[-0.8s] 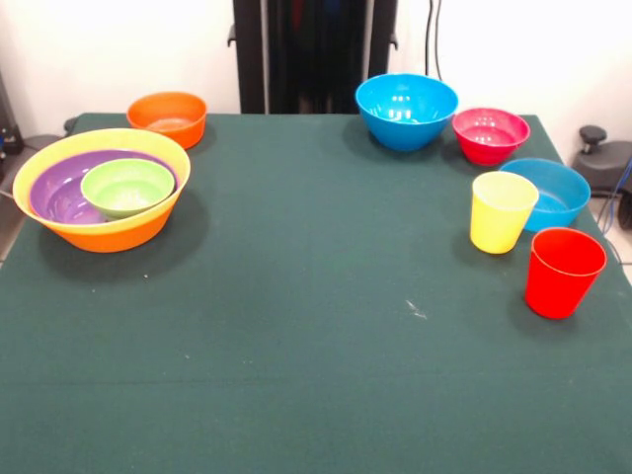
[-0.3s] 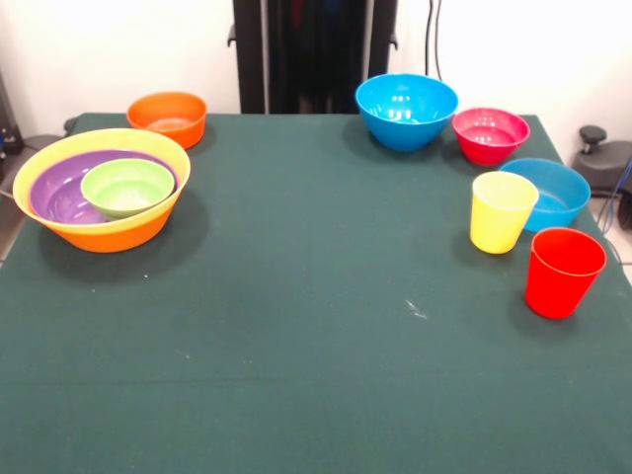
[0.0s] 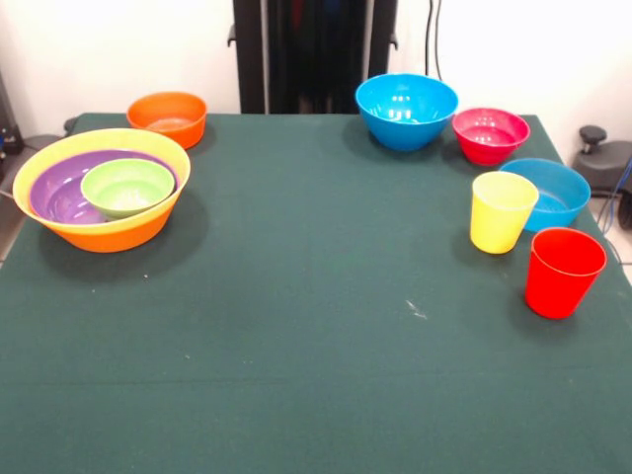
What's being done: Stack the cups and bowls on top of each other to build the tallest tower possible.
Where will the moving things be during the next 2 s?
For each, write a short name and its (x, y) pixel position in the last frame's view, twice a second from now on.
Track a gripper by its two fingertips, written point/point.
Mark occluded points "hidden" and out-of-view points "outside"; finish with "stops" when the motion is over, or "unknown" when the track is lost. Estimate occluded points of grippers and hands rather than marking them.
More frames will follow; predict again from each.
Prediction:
gripper: outside outside (355, 36)/(314, 26) (391, 107)/(350, 100) (402, 141)/(363, 136)

